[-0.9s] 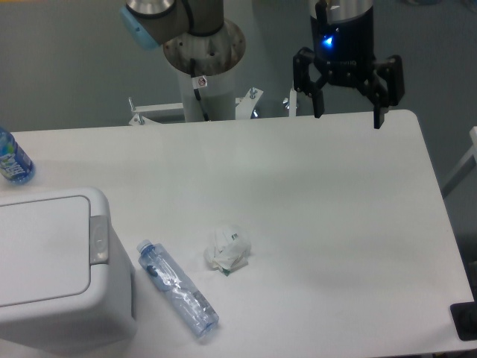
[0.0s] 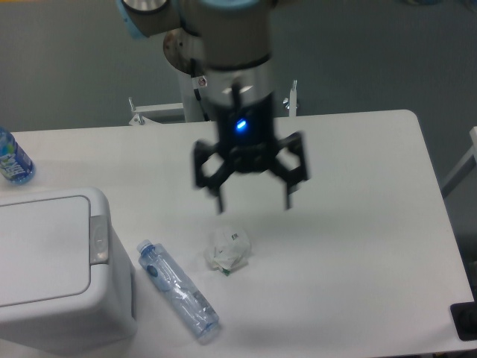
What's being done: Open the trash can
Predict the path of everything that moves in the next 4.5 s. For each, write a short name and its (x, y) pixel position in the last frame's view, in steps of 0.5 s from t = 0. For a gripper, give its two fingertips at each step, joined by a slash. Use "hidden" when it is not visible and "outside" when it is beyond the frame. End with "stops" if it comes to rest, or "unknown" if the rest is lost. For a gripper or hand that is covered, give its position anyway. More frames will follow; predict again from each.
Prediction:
gripper: (289, 204)/(228, 209) (195, 243)/(133, 247) (160, 243)/(98, 246) (160, 244)/(98, 246) (160, 245)/(99, 247) (161, 246)/(100, 249) (162, 248)/(101, 250) (163, 248)/(102, 251) (166, 248)/(105, 251) (179, 245)/(117, 249)

